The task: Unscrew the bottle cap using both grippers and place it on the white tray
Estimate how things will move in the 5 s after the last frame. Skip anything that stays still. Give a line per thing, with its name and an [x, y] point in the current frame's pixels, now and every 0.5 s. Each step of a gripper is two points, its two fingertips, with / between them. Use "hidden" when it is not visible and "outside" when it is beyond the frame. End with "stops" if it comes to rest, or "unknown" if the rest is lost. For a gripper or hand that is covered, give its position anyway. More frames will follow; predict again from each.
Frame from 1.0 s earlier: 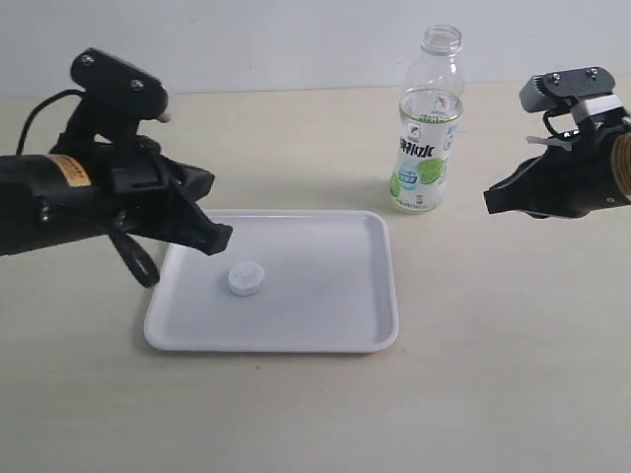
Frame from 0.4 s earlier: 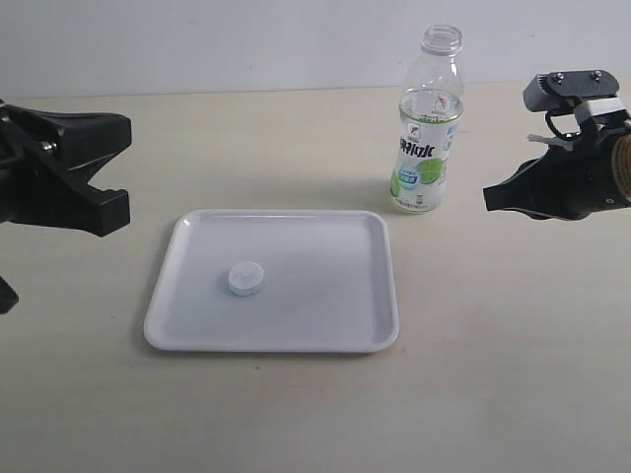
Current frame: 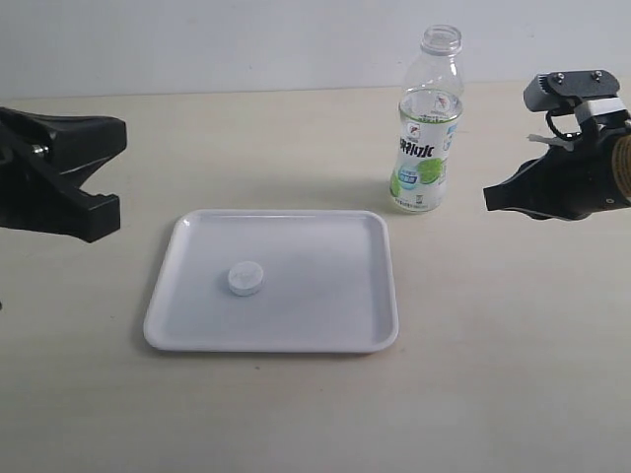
robot's left gripper: [120, 129]/[121, 129] outside outside outside outside outside outside stops
robot's right gripper: [490, 196]/[490, 196] [490, 196]/[490, 196] [490, 196]/[490, 196] [490, 196]/[490, 196] [490, 196]/[490, 196] [490, 196]/[490, 196] [490, 196]/[490, 196] [502, 181]/[502, 181] outside stops

